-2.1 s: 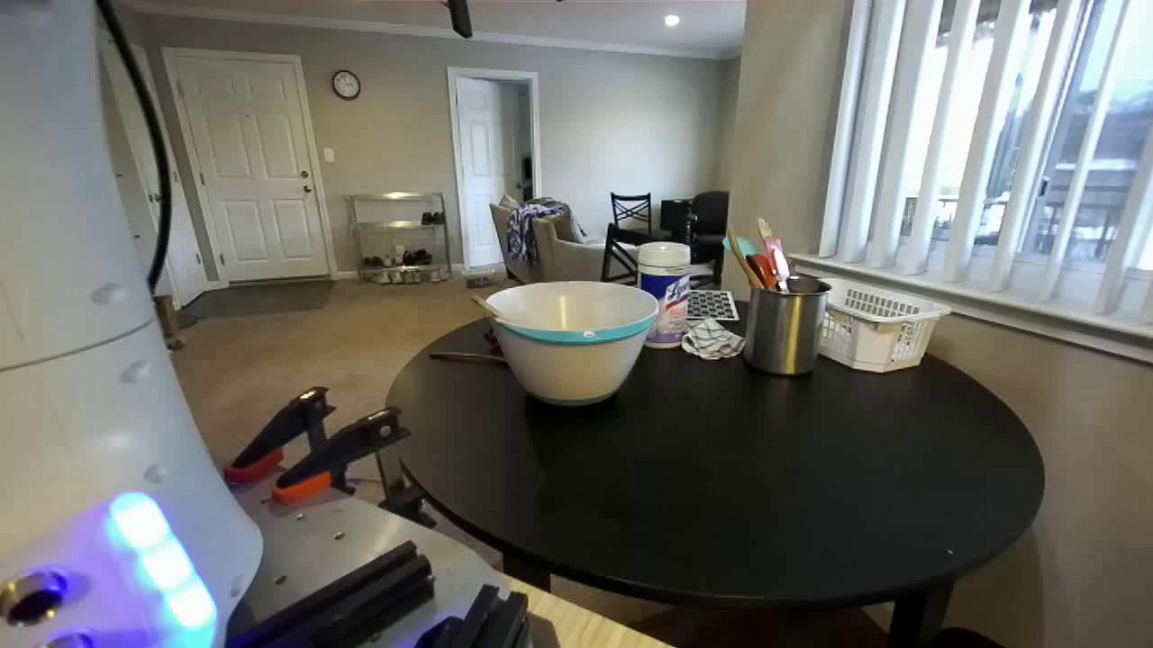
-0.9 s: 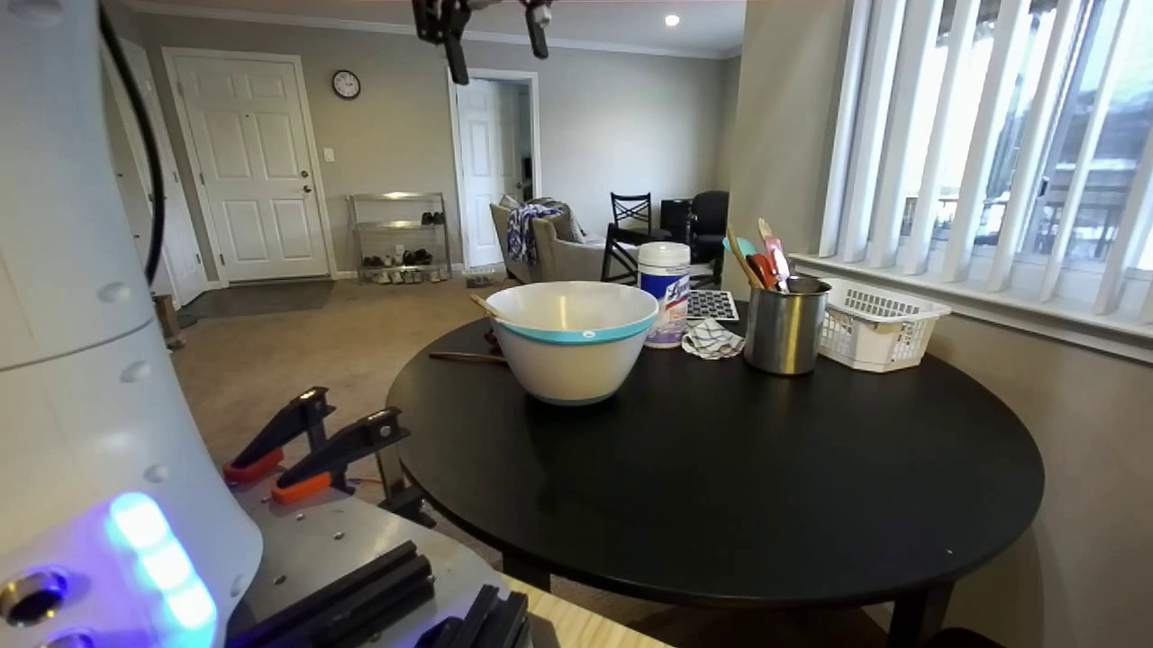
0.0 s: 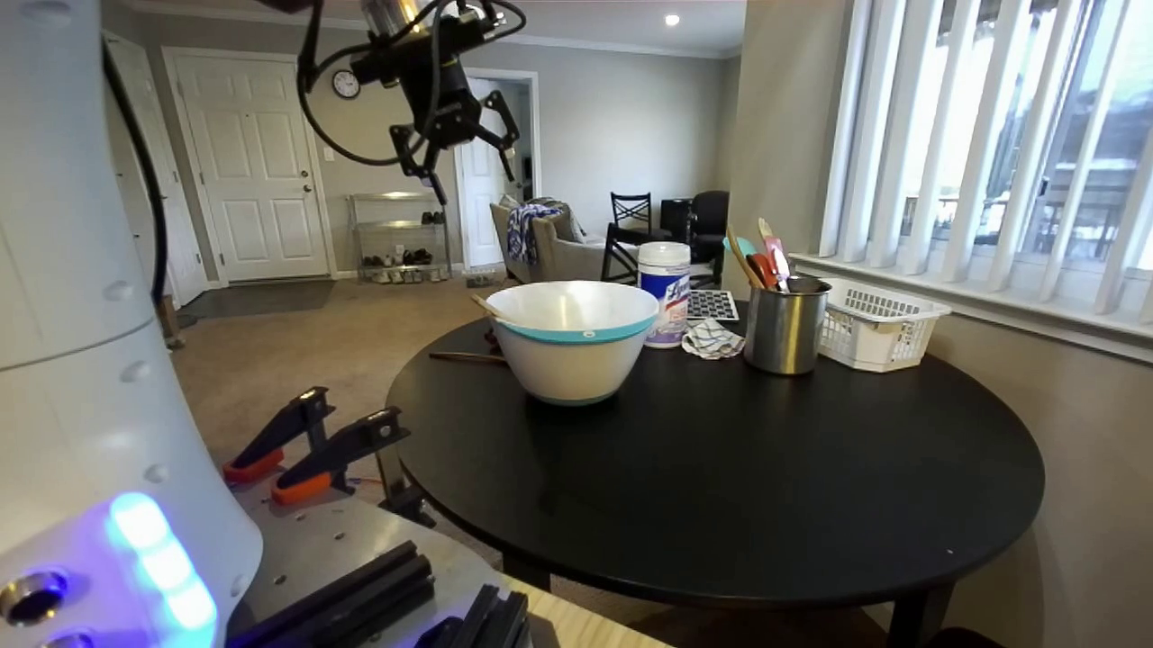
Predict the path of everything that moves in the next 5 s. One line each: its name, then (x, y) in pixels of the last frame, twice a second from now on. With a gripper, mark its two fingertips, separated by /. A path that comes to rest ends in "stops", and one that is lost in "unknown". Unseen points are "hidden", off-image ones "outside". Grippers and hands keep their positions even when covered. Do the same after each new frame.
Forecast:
gripper: (509, 181)/(448, 203) (513, 183)/(452, 204) (513, 183)/(452, 204) (521, 186)/(464, 215) (531, 203)/(480, 241) (519, 230)/(470, 268) (518, 231)/(469, 269) (496, 246)/(447, 283) (499, 253)/(453, 293) (513, 281)/(471, 322) (511, 296)/(469, 336)

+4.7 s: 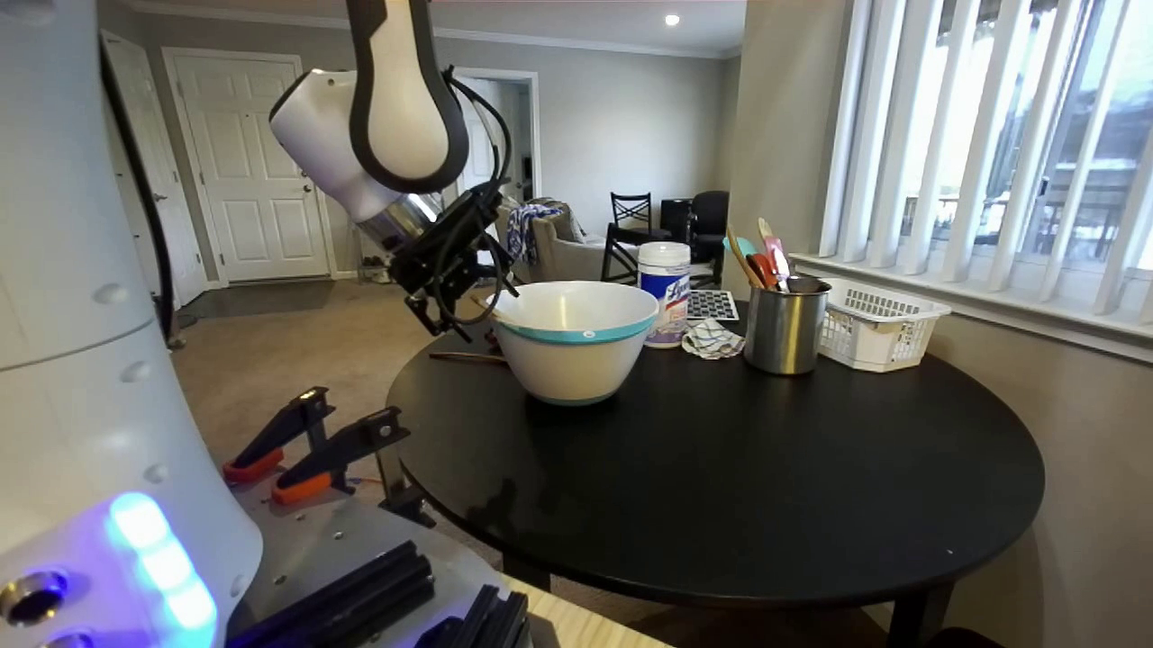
wooden slotted spoon: (533, 340) (533, 340) (533, 340) (533, 340) (535, 336) (538, 328) (541, 321) (537, 316) (536, 315) (539, 293) (539, 246)
gripper: (513, 295)/(470, 336) (510, 291)/(469, 331) (512, 280)/(471, 322) (508, 286)/(477, 317) (495, 296)/(485, 306) (493, 289)/(488, 295) (503, 282)/(498, 288) (503, 257)/(498, 262) (506, 259)/(501, 264) (504, 247)/(500, 251) (498, 178)/(494, 182)

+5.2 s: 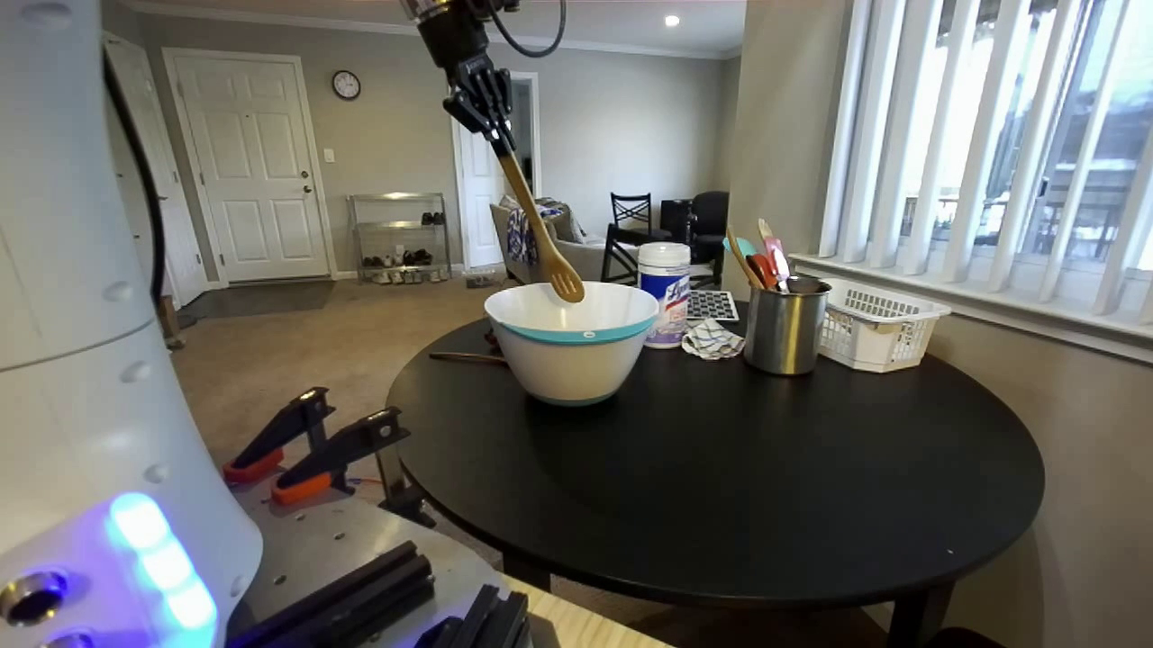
wooden slotted spoon: (539, 227) (543, 236) (548, 246) (553, 257) (546, 275) (546, 284) (544, 302) (530, 296) (514, 286) (540, 273) (558, 277)
gripper: (508, 153)/(504, 156) (520, 173)/(515, 176) (520, 171)/(515, 173) (527, 180)/(523, 183) (526, 200)/(524, 202) (529, 209)/(527, 211) (530, 232)/(528, 234) (506, 237)/(505, 238) (485, 223)/(483, 224) (505, 214)/(504, 216) (528, 218)/(527, 220)

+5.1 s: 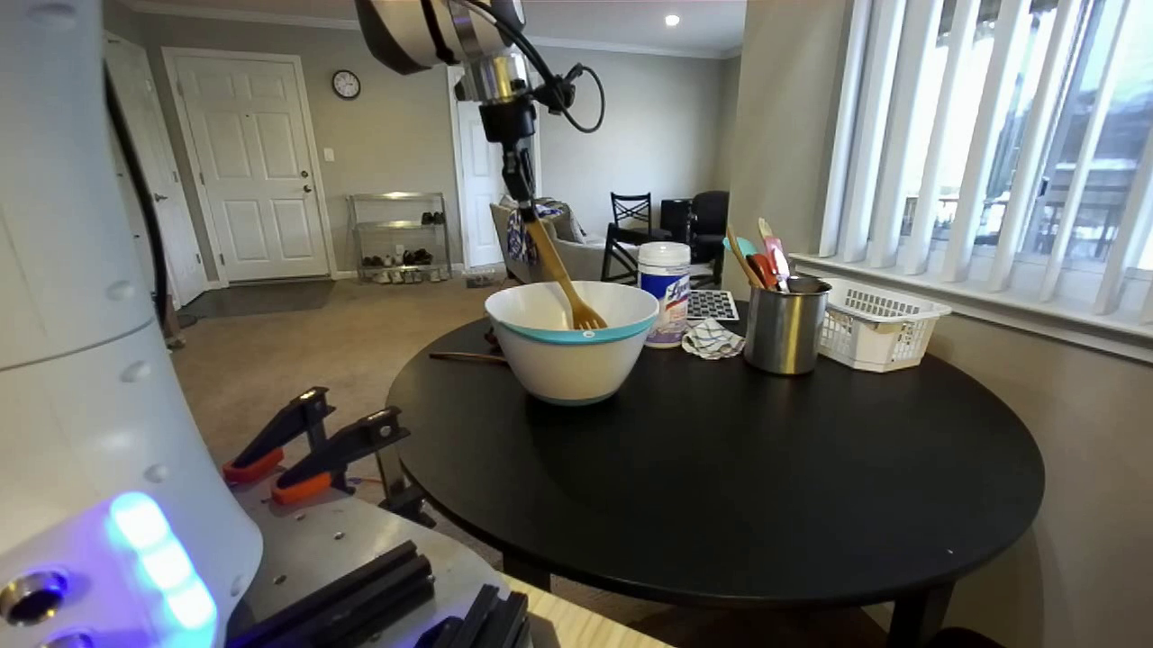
wooden slotted spoon: (560, 277) (570, 289) (580, 299) (585, 296) (553, 289) (550, 280) (580, 268) (617, 270) (617, 284) (591, 301) (566, 313)
white mixing bowl with teal rim: (573, 340) (580, 339) (590, 339) (618, 344) stops
gripper: (530, 220)/(530, 222) (541, 240)/(540, 242) (558, 242)/(558, 243) (570, 231)/(569, 231) (525, 232)/(524, 233) (515, 215)/(513, 217) (541, 208)/(540, 210) (569, 214)/(568, 216) (575, 227)/(574, 229) (560, 252)/(559, 254) (530, 260)/(529, 261)

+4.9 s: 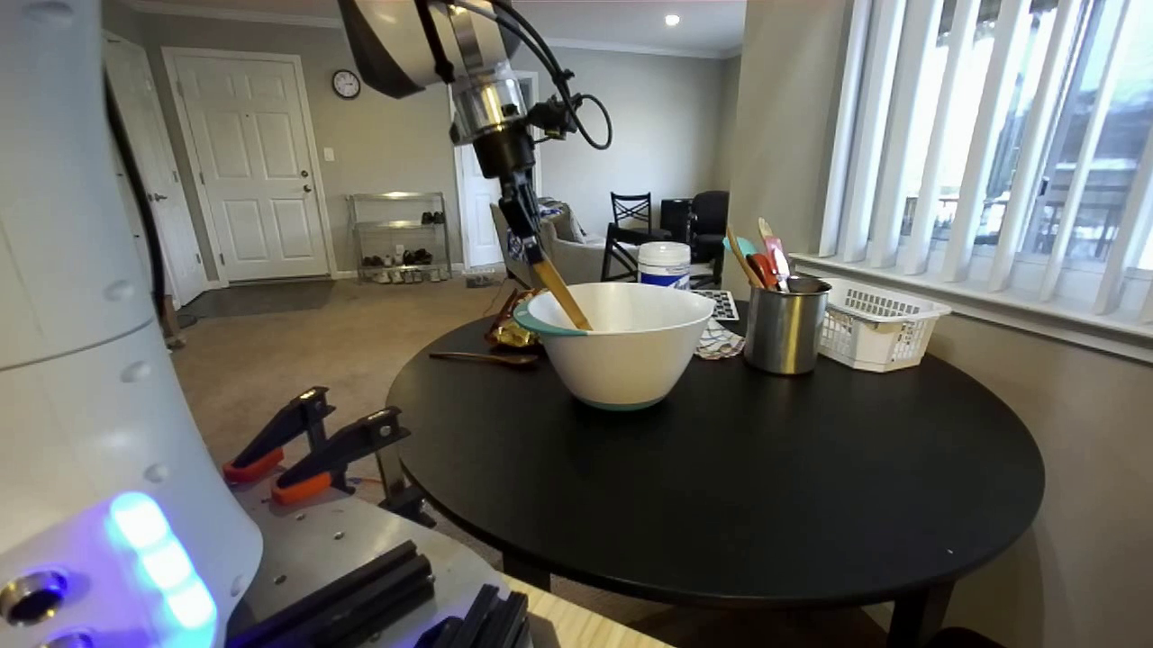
wooden slotted spoon: (573, 313) (550, 311) (558, 280) (616, 239) (621, 253) (619, 267) (610, 280) (601, 293) (580, 295) (580, 297) (605, 291)
gripper: (539, 261)/(538, 262) (511, 244)/(510, 245) (524, 220)/(522, 222) (578, 174)/(576, 176) (585, 187)/(582, 189) (594, 211)/(592, 212) (596, 230)/(592, 232) (580, 234)/(576, 235) (558, 227)/(554, 228) (561, 233)/(557, 233) (598, 230)/(594, 230)

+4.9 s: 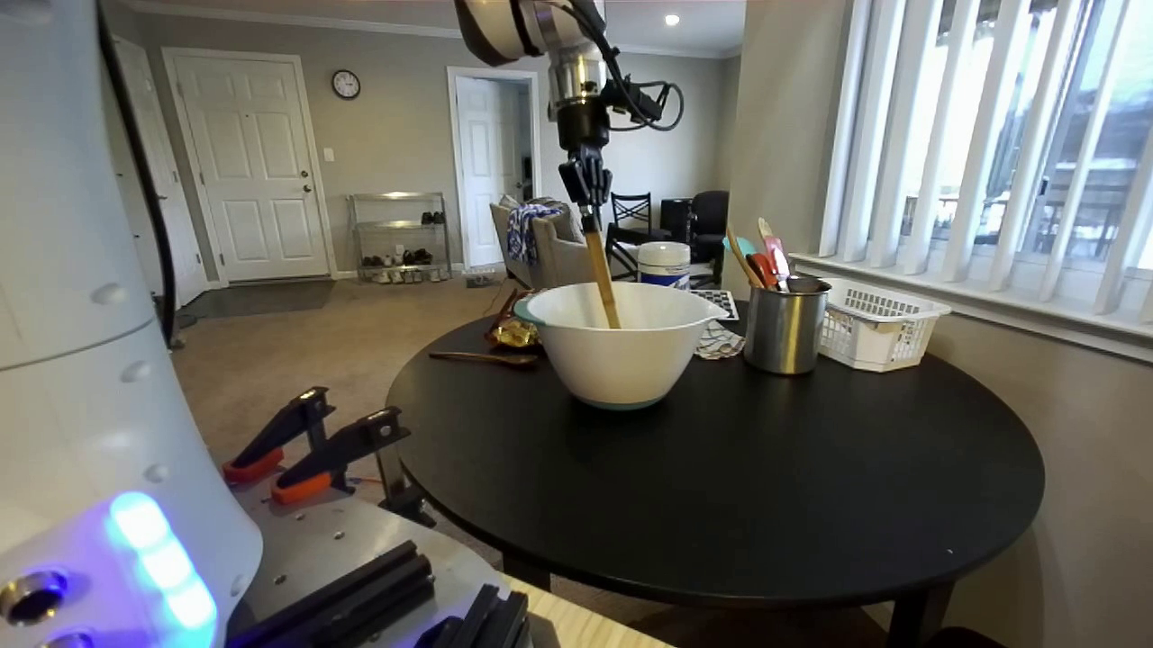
wooden slotted spoon: (605, 293) (604, 273) (591, 273) (580, 286) (575, 299) (577, 302) stops
gripper: (595, 232)/(592, 232) (589, 208)/(586, 209) (567, 202)/(564, 203) (560, 221)/(556, 222) (553, 231)/(550, 232) (558, 240)/(554, 240) (574, 237)/(571, 237) (589, 229)/(586, 230) (568, 230)/(565, 231) (559, 232)/(556, 234) (560, 237)/(556, 238)

